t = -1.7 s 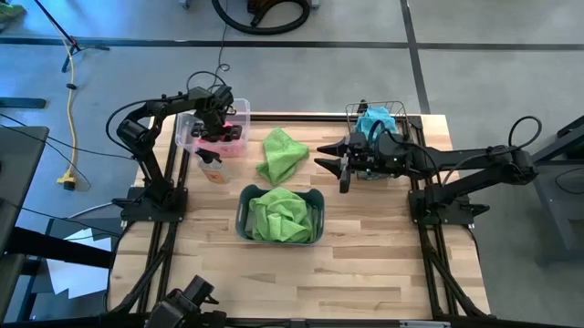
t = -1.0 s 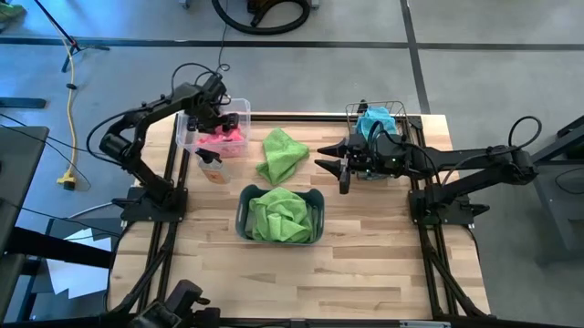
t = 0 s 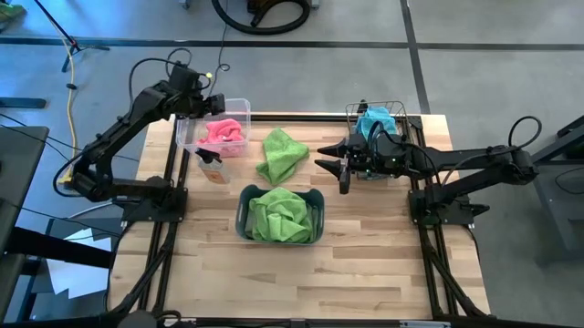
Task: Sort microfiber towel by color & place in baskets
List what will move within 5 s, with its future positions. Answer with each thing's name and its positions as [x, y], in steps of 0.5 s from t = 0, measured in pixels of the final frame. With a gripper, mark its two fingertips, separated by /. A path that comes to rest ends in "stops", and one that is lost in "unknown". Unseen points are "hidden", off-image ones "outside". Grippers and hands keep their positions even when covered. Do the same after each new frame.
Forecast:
robot's left gripper: [210, 112]/[221, 110] [220, 79]/[229, 81] [239, 86]/[243, 96] [255, 128]/[254, 142] [263, 151]/[261, 165] [263, 149]/[263, 167] [263, 139]/[265, 154] [277, 119]/[284, 132] [276, 131]/[285, 139] [282, 149]/[290, 157] [281, 157]/[289, 164]
robot's right gripper: [314, 162]/[317, 152] [315, 161]/[317, 151] [314, 157]/[317, 148] [317, 147]/[318, 137] stops

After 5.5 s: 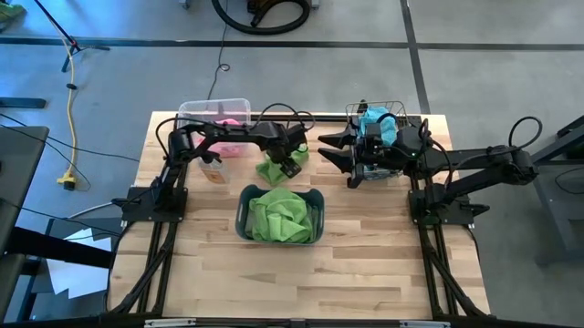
green microfiber towel: [282, 160] [282, 164] [281, 165] [288, 142] [294, 116] [291, 132] [281, 164] [281, 186] [287, 198] [289, 206] [289, 211]
robot's left gripper: [280, 163]/[286, 171] [282, 167]/[282, 168] [282, 166]/[282, 166] [285, 140]/[285, 140] [282, 105]/[282, 105] [283, 123]/[283, 123] [267, 157]/[267, 157] [265, 184]/[265, 184] [284, 191]/[284, 191] [286, 196]/[286, 196] [283, 206]/[283, 206]
robot's right gripper: [318, 150]/[318, 139] [318, 150]/[318, 139] [319, 151]/[318, 140] [320, 152]/[319, 141] [321, 152]/[320, 140] [322, 151]/[321, 139] [322, 143]/[321, 132] [323, 142]/[322, 130] [324, 141]/[323, 130] [343, 138]/[342, 126] [337, 144]/[336, 133]

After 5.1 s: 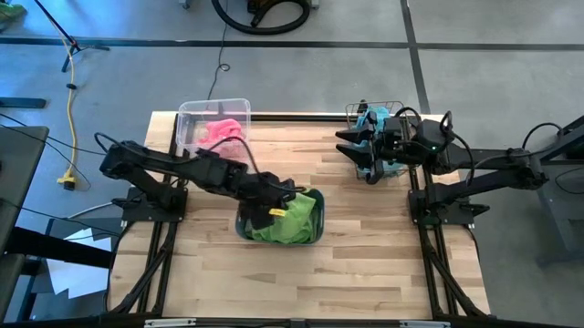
robot's left gripper: [285, 207]/[285, 207] [282, 219]/[282, 219] [282, 217]/[282, 217] [281, 222]/[281, 222] [283, 224]/[283, 224] [285, 222]/[283, 222] [292, 217]/[281, 223] [296, 217]/[284, 224] [294, 215]/[282, 222] [295, 210]/[283, 218] [288, 190]/[277, 201]
robot's right gripper: [336, 145]/[336, 134] [334, 147]/[334, 136] [329, 149]/[330, 138] stops

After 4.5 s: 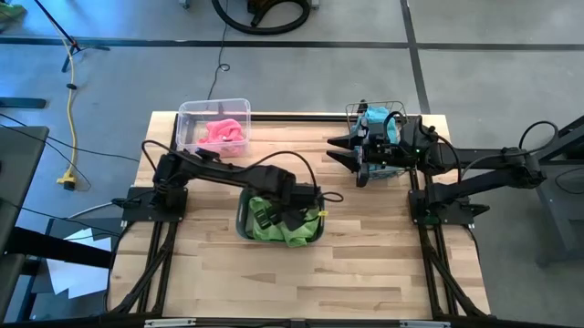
robot's left gripper: [295, 210]/[283, 218] [288, 190]/[277, 201] [271, 158]/[263, 176] [279, 152]/[274, 169] [273, 138]/[274, 152] [258, 144]/[257, 159] [235, 152]/[234, 163] [224, 158]/[224, 164] [226, 162]/[226, 164] stops
robot's right gripper: [326, 152]/[327, 142] [326, 152]/[327, 142] [326, 152]/[327, 142] [326, 152]/[327, 142] [328, 150]/[328, 140] [328, 151]/[328, 140] [327, 151]/[327, 141] [326, 156]/[326, 146] [336, 169]/[335, 165] [372, 183]/[372, 183] [371, 192]/[371, 192]

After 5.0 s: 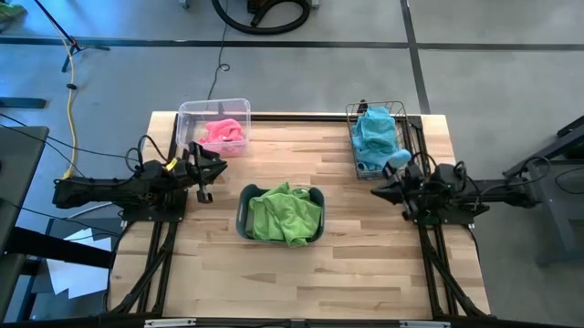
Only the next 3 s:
robot's right gripper: [371, 192]/[371, 192] [367, 196]/[367, 196] [363, 202]/[363, 202] stops

